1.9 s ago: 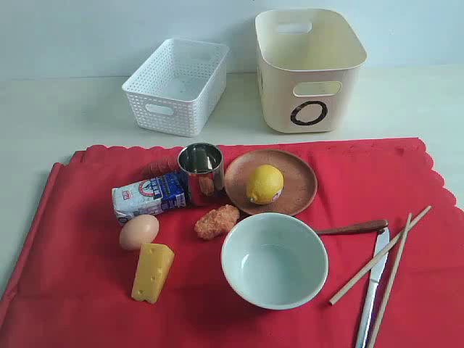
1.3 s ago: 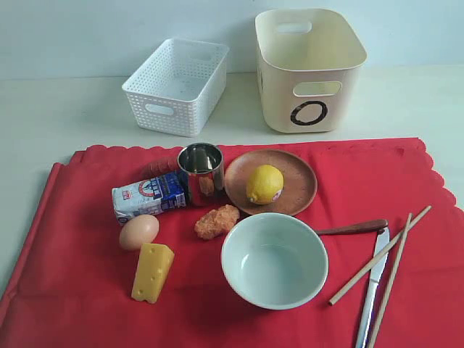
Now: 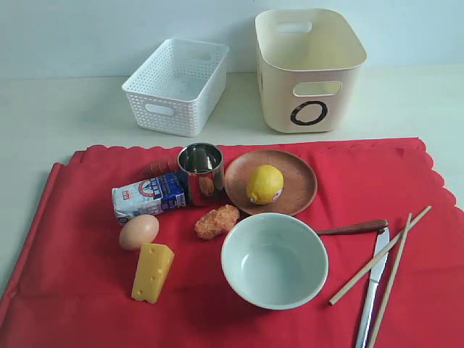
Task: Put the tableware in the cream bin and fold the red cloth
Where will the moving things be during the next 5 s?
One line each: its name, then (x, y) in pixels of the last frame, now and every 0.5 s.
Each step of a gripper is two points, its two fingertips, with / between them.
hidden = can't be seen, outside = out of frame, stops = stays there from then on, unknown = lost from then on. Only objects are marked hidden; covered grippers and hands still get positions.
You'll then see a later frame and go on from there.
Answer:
yellow lemon: (265, 184) (265, 184) (265, 184) hidden hidden hidden hidden (258, 139) (224, 47) (195, 51) (171, 57)
black robot gripper: outside outside outside outside (244, 207)/(254, 172) (244, 194)/(257, 160) (243, 177)/(262, 146) (242, 160)/(266, 132) (207, 64)/(234, 39) (178, 67)/(205, 44) (156, 67)/(183, 48)

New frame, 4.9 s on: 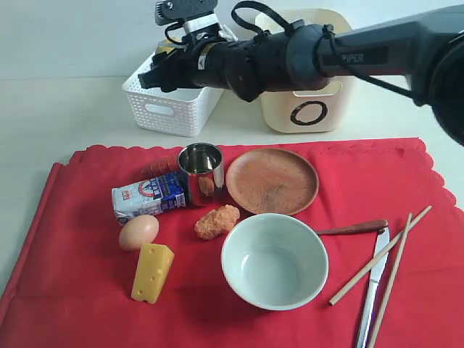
yellow lemon: (172, 54) (169, 68) (166, 81) (162, 95) (162, 95) (162, 95) hidden (162, 95) stops
black robot gripper: (155, 69)/(182, 48) (159, 60)/(185, 48) (163, 50)/(188, 48) (167, 41)/(191, 48) (194, 48)/(220, 45) (174, 142)/(210, 125) (168, 233)/(194, 206) (197, 245)/(212, 207) (206, 247)/(216, 209) (213, 249)/(219, 211) (211, 248)/(217, 216)

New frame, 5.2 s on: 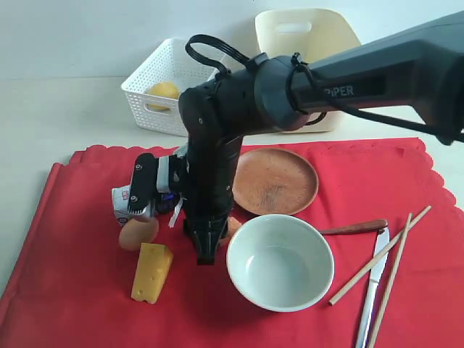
fried chicken nugget: (220, 231) (188, 205) (150, 88) hidden hidden hidden (194, 96) (194, 96) (194, 96) hidden hidden
black robot gripper: (208, 249)/(215, 219) (174, 221)/(188, 194) (133, 101)/(153, 78) (144, 78)/(169, 61) (157, 87)/(183, 72) (157, 82)/(202, 68) (152, 50)/(195, 39) (152, 37)/(191, 25) (151, 67)/(186, 47) (132, 161)/(160, 130) (134, 206)/(162, 176)

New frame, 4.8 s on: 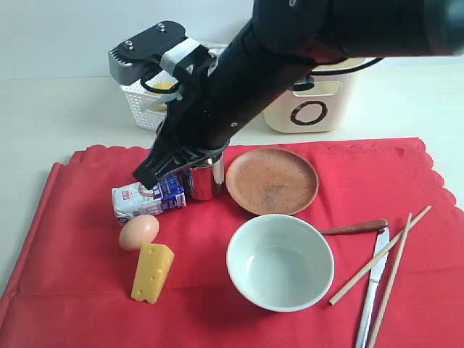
black robot gripper: (149, 181)/(177, 153) (111, 245)/(140, 210) (113, 254)/(142, 218) (118, 261)/(144, 222) (123, 262)/(146, 223) (126, 256)/(146, 223) (125, 250)/(145, 222) (116, 241)/(137, 213) (101, 219)/(122, 193) (105, 185)/(127, 160) (131, 135)/(151, 114)

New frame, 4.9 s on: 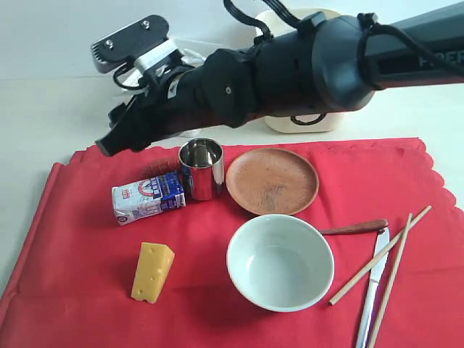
brown egg: hidden hidden hidden hidden (188, 91) (189, 99) (189, 104) hidden hidden hidden hidden
black robot gripper: (128, 142)/(149, 120) (141, 106)/(163, 88) (155, 85)/(177, 69) (163, 83)/(186, 68) (163, 81)/(193, 65) (155, 58)/(184, 55) (125, 93)/(150, 85) (114, 149)/(133, 127) (122, 188)/(134, 156) (130, 226)/(136, 185) (134, 227)/(136, 185)

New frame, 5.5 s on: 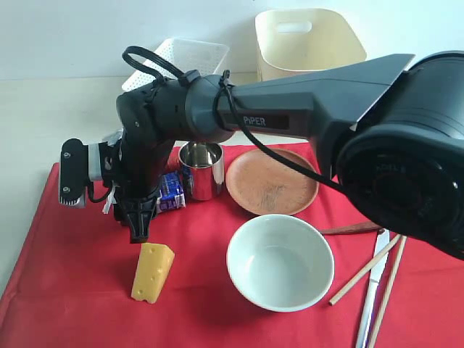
blue and white milk carton: (149, 197) (149, 197) (147, 194) (137, 167) (122, 103) (150, 74) (160, 63) (165, 54) (168, 51) (169, 48) (173, 34)
black robot gripper: (138, 228)/(136, 186) (137, 225)/(136, 187) (134, 218)/(134, 183) (113, 184)/(126, 152) (97, 108)/(120, 84) (129, 74)/(154, 56) (138, 62)/(165, 46) (143, 53)/(170, 38) (146, 54)/(173, 35) (146, 48)/(174, 30) (148, 30)/(178, 15)

